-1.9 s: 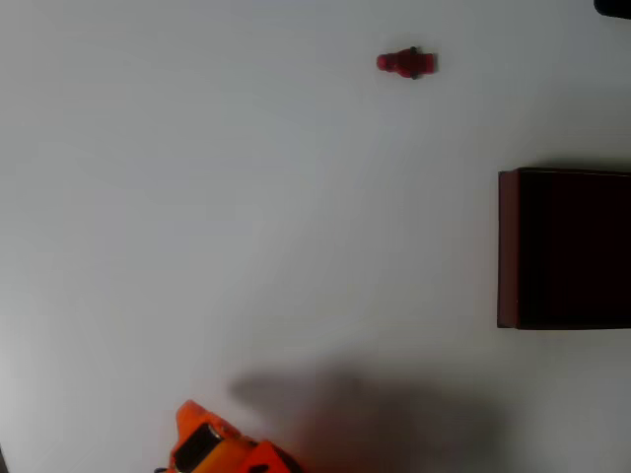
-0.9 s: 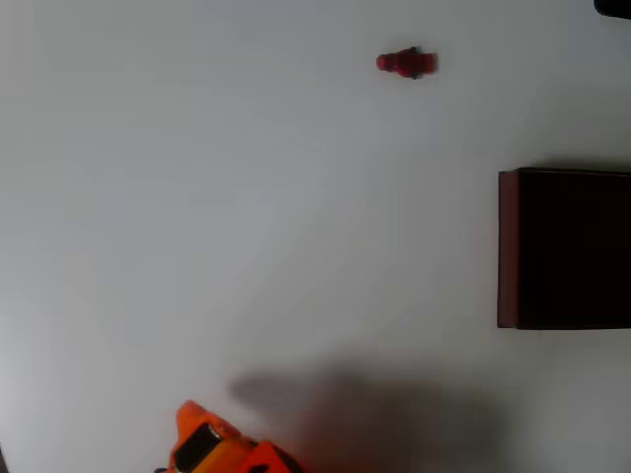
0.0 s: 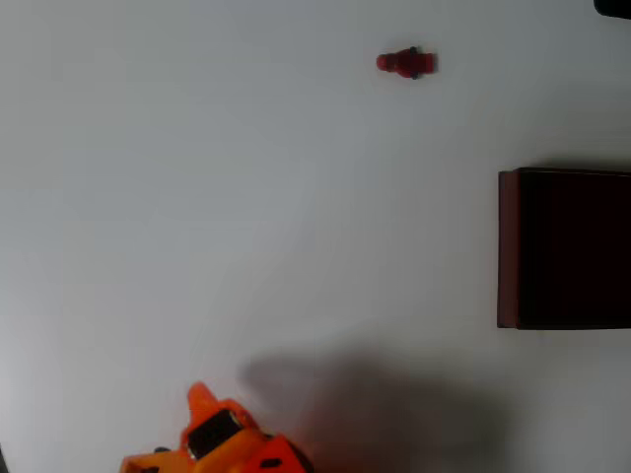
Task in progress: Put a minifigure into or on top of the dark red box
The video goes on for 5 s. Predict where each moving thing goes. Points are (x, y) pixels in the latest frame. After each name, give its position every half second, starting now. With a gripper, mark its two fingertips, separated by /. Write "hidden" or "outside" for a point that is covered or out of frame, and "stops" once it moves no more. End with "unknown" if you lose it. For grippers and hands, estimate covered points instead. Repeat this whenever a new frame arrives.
gripper: (204, 393)/(202, 391) (207, 355)/(201, 335) (235, 280)/(233, 237) (315, 209)/(316, 164) (379, 148)/(379, 107) (412, 107)/(412, 71) (406, 73)/(405, 35) (397, 84)/(396, 48) (381, 76)/(381, 40) (383, 65)/(384, 29) (392, 72)/(396, 37)

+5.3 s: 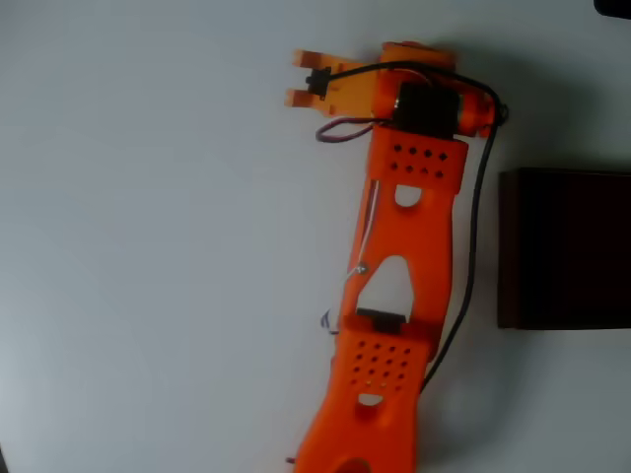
red minifigure: hidden hidden (406, 79) hidden hidden (412, 91) hidden hidden hidden hidden hidden
gripper: (401, 92)/(407, 57) (392, 95)/(396, 60) (382, 121)/(388, 88) (381, 94)/(386, 58) (431, 95)/(465, 74) (427, 130)/(472, 129) (423, 116)/(467, 125) (396, 118)/(440, 131) (394, 103)/(437, 115) (397, 97)/(428, 105) (398, 94)/(409, 97)

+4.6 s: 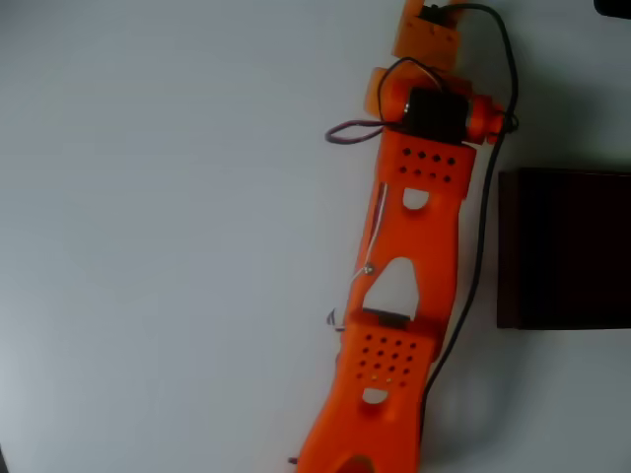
gripper: (398, 94)/(422, 101) (397, 93)/(408, 96) (435, 102)/(446, 102) (618, 190)/(629, 191) (571, 254)/(582, 256) (562, 263)/(604, 263) (386, 268)/(402, 254) (201, 309)/(200, 308) (195, 387)/(194, 387) (195, 397)/(195, 397) (185, 417)/(183, 416)

